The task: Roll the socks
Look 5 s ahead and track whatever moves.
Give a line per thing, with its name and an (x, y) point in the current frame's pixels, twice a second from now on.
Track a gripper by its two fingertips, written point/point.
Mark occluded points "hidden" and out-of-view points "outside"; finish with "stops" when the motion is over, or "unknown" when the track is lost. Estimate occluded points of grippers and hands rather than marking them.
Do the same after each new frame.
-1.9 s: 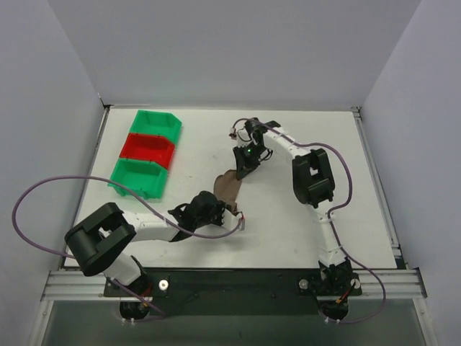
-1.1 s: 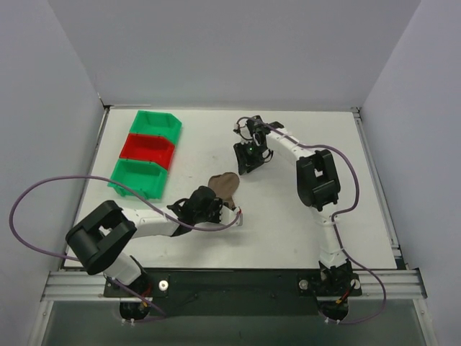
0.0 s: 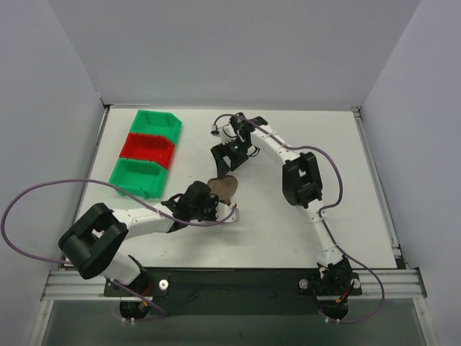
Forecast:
robot's left gripper: (217, 207)/(217, 209) (216, 208)/(217, 211) (216, 208)/(216, 211) (214, 206)/(214, 209) (212, 207)/(212, 209) (212, 203)/(212, 206) (216, 202)/(216, 205) (219, 203)/(220, 205) (224, 196)/(224, 199) stops
robot's right gripper: (218, 179)/(229, 172) (212, 183)/(219, 178) (215, 185)/(215, 184) (222, 179)/(222, 179) (232, 175)/(232, 175) (240, 172)/(240, 172) (240, 169)/(242, 168) (244, 165)/(258, 159) (275, 171)/(291, 164) (273, 197)/(284, 182) (253, 216)/(254, 199)

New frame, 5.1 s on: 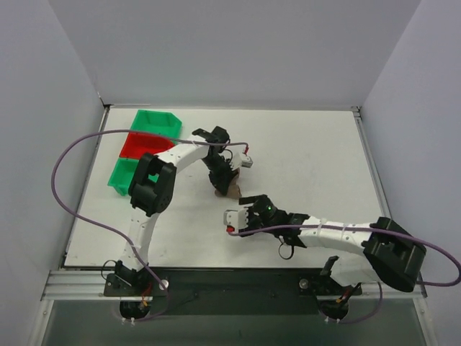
brown socks: (228, 187) (228, 187) (228, 187) (228, 189) (228, 190) (228, 190) (228, 188) (224, 177) (225, 184) (227, 193) (225, 192)
robot's left gripper: (225, 196)/(225, 197) (225, 196)/(225, 197) (225, 196)/(225, 197) (225, 196)/(225, 198) (224, 194)/(225, 201) (223, 190)/(224, 201) (219, 190)/(221, 203) (213, 177)/(215, 192) (187, 191)/(190, 206) (197, 192)/(200, 210) (204, 199)/(205, 217)
robot's right gripper: (250, 217)/(250, 200) (236, 206)/(235, 192) (230, 200)/(229, 193) (231, 195)/(231, 195) (232, 197)/(232, 196) (232, 196)/(232, 195) (231, 196)/(231, 195) (231, 196)/(231, 195) (226, 196)/(227, 195) (228, 200)/(228, 200) (221, 195)/(222, 195)

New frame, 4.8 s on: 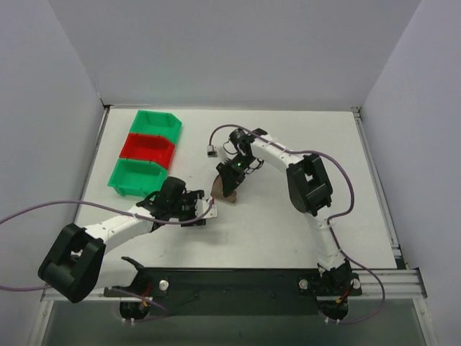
brown socks: (224, 190) (226, 193) (227, 196) (228, 198) (228, 200) (231, 199) (234, 195) (236, 194) (237, 192) stops
robot's left gripper: (200, 202)/(201, 220) (212, 198)/(211, 215) (218, 196)/(216, 212) (224, 201)/(222, 211) (224, 203)/(223, 207) (224, 203)/(224, 207) (229, 202)/(228, 207) (234, 197)/(234, 201) (234, 196)/(234, 200) stops
robot's right gripper: (224, 197)/(225, 196) (222, 197)/(223, 197) (226, 204)/(226, 204) (226, 208)/(226, 208) (226, 208)/(227, 208) (230, 195)/(236, 194) (257, 164)/(269, 158) (289, 182)/(304, 172) (288, 209)/(298, 190) (269, 220)/(273, 200) (253, 213)/(253, 195)

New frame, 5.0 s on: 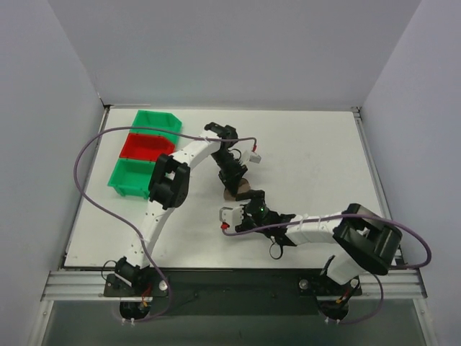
brown socks: (237, 190) (236, 189) (236, 187) hidden hidden hidden hidden (228, 192) stops
robot's left gripper: (235, 196)/(236, 197) (235, 197)/(236, 198) (235, 197)/(236, 198) (231, 192)/(235, 198) (228, 181)/(232, 196) (231, 174)/(233, 192) (184, 162)/(197, 175) (183, 173)/(194, 192) (207, 196)/(209, 220) (218, 189)/(219, 212) (223, 190)/(223, 205)
robot's right gripper: (249, 212)/(250, 193) (240, 200)/(241, 185) (241, 195)/(242, 193) (241, 196)/(242, 193) (241, 197)/(241, 193) (241, 198)/(241, 195) (236, 199)/(237, 195) (232, 199)/(232, 196) stops

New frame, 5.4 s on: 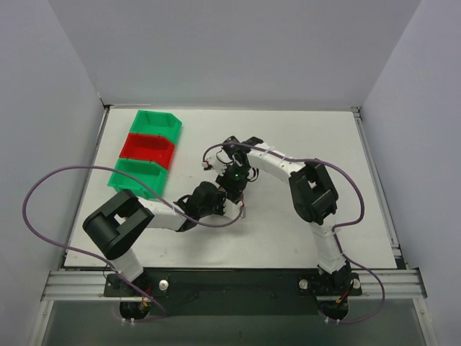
brown socks: (230, 194) (231, 194) (233, 195) (233, 195) (233, 196) (233, 197) (232, 187) (233, 175) (237, 163) (240, 151) (247, 150)
joined green and red bins: (146, 154) (146, 154) (146, 154) (146, 154) (146, 154) (146, 154) (146, 154) (147, 154) (147, 154) (148, 154) (156, 156)
robot's left gripper: (223, 193)/(223, 198) (223, 194)/(223, 197) (224, 196)/(224, 198) (224, 196)/(224, 199) (224, 196)/(224, 199) (222, 196)/(222, 199) (217, 178)/(220, 197) (167, 154)/(180, 173) (145, 144)/(160, 160) (133, 135)/(146, 155) (148, 154)/(152, 174)
robot's right gripper: (233, 200)/(234, 198) (233, 201)/(237, 195) (235, 194)/(241, 187) (232, 193)/(241, 189) (229, 200)/(237, 198) (231, 201)/(233, 201) (230, 193)/(232, 192) (232, 174)/(233, 173) (241, 156)/(243, 154) (245, 152)/(247, 151) (246, 153)/(248, 152)

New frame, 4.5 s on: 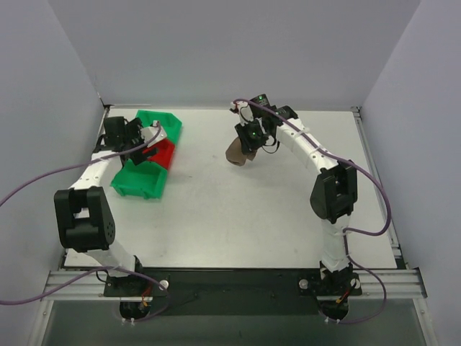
brown socks: (240, 151) (248, 150) (255, 150) (276, 151) (280, 158) (273, 171) (256, 188) (253, 197) (254, 199) (256, 198) (258, 198)
joined green and red bins: (148, 154) (156, 156) (164, 159) (193, 160) (200, 160) stops
robot's left gripper: (133, 135)/(146, 154) (148, 156)/(153, 176) (164, 168)/(164, 177) (200, 170)/(199, 179) (216, 158)/(215, 180) (220, 155)/(225, 180) (231, 180)/(234, 205) (242, 191)/(241, 214) (246, 195)/(246, 210) (248, 199)/(248, 204) (250, 197)/(250, 203)
robot's right gripper: (245, 152)/(247, 151) (246, 154)/(248, 152) (254, 154)/(256, 153) (281, 151)/(283, 151) (287, 153)/(290, 152) (270, 180)/(272, 178) (256, 190)/(257, 189) (251, 204)/(252, 203) (251, 207)/(252, 206) (253, 206)/(255, 205) (255, 201)/(264, 198)

